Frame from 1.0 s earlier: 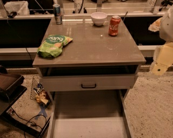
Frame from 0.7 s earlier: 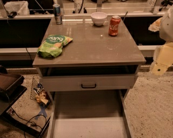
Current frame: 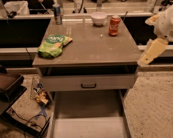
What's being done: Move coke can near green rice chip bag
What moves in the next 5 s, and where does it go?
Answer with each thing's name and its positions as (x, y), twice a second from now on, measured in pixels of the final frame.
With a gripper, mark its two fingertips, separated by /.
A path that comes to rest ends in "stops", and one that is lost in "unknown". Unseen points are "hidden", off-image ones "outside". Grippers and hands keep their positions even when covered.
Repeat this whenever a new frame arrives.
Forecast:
robot gripper with yellow fingers: (140, 64)/(146, 22) (132, 46)/(147, 12) (127, 34)/(146, 9) (121, 28)/(141, 11) (118, 25)/(134, 13) (116, 26)/(132, 13) (113, 29)/(129, 15) (109, 31)/(125, 17) (108, 29)/(118, 18) (109, 27)/(114, 20) (108, 26)/(113, 20)

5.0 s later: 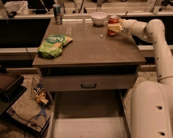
red coke can: (113, 26) (114, 24) (118, 21) (126, 18) (118, 25) (97, 41) (81, 46) (75, 44) stops
robot gripper with yellow fingers: (108, 26)/(113, 20) (109, 25)/(114, 19) (113, 22)/(119, 15) (120, 19)/(126, 11) (111, 28)/(119, 19) (92, 44)/(98, 34) (76, 49)/(81, 39) (70, 46)/(76, 37) (70, 46)/(75, 36) (69, 49)/(77, 34) (69, 52)/(79, 32)

